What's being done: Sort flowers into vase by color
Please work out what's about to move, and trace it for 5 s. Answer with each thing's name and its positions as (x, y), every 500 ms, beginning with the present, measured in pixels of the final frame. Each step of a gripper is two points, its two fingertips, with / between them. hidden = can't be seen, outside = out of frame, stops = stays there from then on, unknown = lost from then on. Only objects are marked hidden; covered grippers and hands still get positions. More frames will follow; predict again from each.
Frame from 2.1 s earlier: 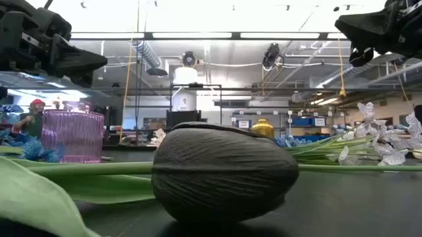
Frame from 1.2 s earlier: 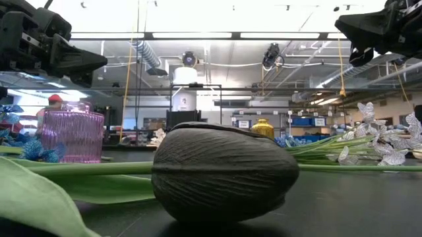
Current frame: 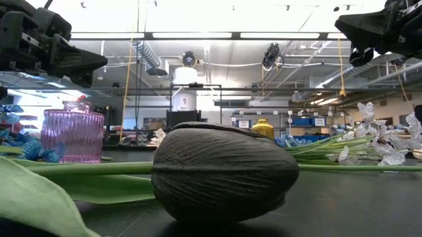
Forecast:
right gripper: (336, 22)/(335, 25) (335, 22)/(334, 24) (335, 22)/(334, 24) (336, 20)/(335, 22) (328, 15)/(327, 19) (313, 15)/(313, 20) (302, 51)/(299, 50) (302, 87)/(298, 85) (300, 109)/(301, 107) (297, 128)/(305, 126) (294, 147)/(309, 145)

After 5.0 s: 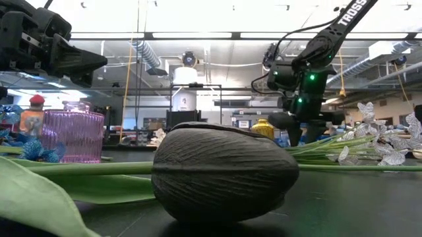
blue flower bunch: (293, 143) (293, 143) (294, 141) hidden hidden hidden hidden (194, 29) (194, 32) (194, 34) (194, 35)
left gripper: (107, 60)/(105, 63) (107, 60)/(105, 63) (107, 60)/(105, 63) (107, 60)/(105, 63) (107, 60)/(105, 63) (107, 60)/(105, 63) (107, 60)/(105, 63) (107, 57)/(106, 60) (107, 49)/(106, 53) (97, 0)/(96, 3) outside
right gripper: (294, 147)/(309, 145) (309, 148)/(315, 147) (320, 148)/(323, 147) outside outside outside outside outside outside outside outside

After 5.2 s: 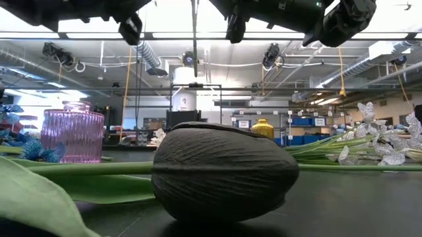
blue flower bunch: (194, 36) (196, 38) (195, 39) (195, 41) (190, 40) (183, 38) (159, 34) (109, 30) (77, 33) (78, 35) (78, 38)
right gripper: outside outside (193, 0)/(191, 3) (191, 1)/(190, 5) (191, 2)/(190, 9) (191, 4)/(191, 14) (196, 8)/(195, 20) (202, 14)/(202, 26) (202, 16)/(202, 27) (202, 14)/(201, 25) (202, 12)/(201, 23)

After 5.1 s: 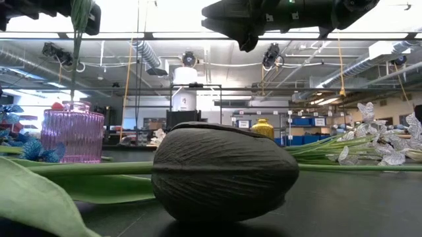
blue flower bunch: (78, 38) (80, 41) (82, 44) (80, 45) (75, 43) (98, 42) (118, 45) (123, 46) stops
left gripper: outside outside (99, 11)/(96, 14) (98, 17)/(95, 21) (91, 5)/(94, 33) (77, 24)/(77, 61) outside outside outside outside outside
right gripper: (202, 11)/(201, 23) (202, 11)/(201, 23) (202, 11)/(201, 23) (202, 11)/(201, 23) (202, 11)/(201, 23) (203, 17)/(202, 28) (205, 22)/(203, 33) (206, 26)/(204, 36) stops

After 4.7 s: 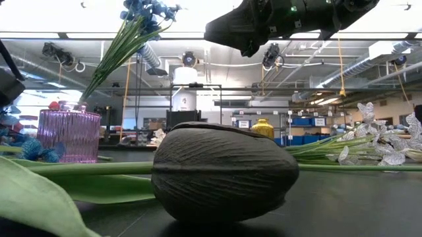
blue flower bunch: (20, 142) (18, 142) (18, 141) (21, 128) (33, 91) (45, 48) (44, 34) (66, 31) (75, 33) stops

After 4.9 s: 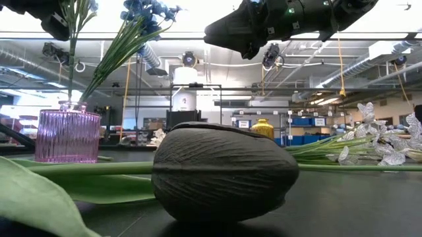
blue flower bunch: (76, 34) (78, 36) (79, 39) (84, 42) (104, 43) stops
left gripper: outside outside (71, 12)/(72, 17) (68, 22)/(73, 29) (64, 22)/(80, 40) outside outside outside (52, 107)/(60, 91) (58, 111)/(71, 105) (54, 116)/(71, 111)

